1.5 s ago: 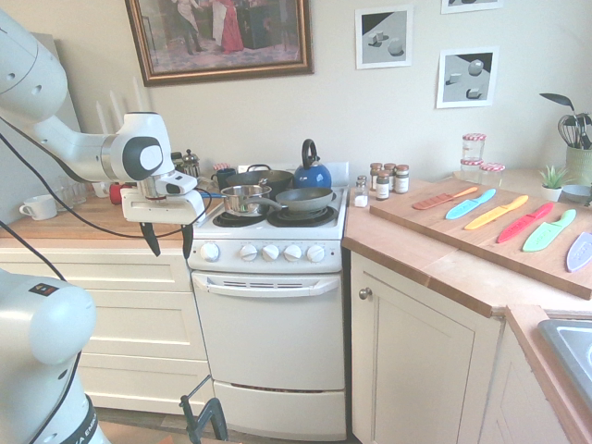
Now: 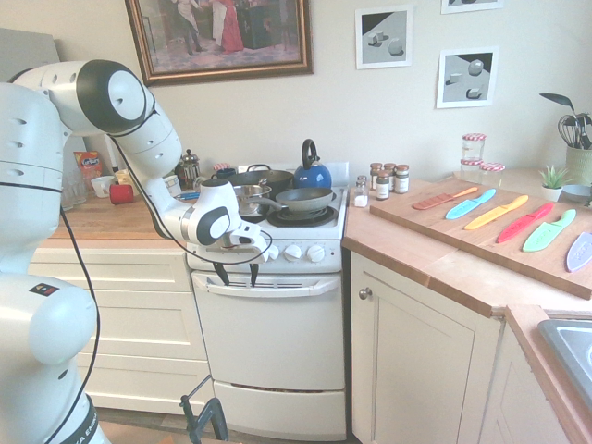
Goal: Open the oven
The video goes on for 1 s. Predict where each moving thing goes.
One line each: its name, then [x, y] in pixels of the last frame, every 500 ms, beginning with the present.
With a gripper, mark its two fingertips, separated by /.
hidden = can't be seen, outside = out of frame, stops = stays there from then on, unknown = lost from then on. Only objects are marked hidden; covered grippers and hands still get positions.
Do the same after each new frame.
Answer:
robot gripper: [228, 286]/[253, 287] [231, 287]/[257, 288] [235, 296]/[262, 297]

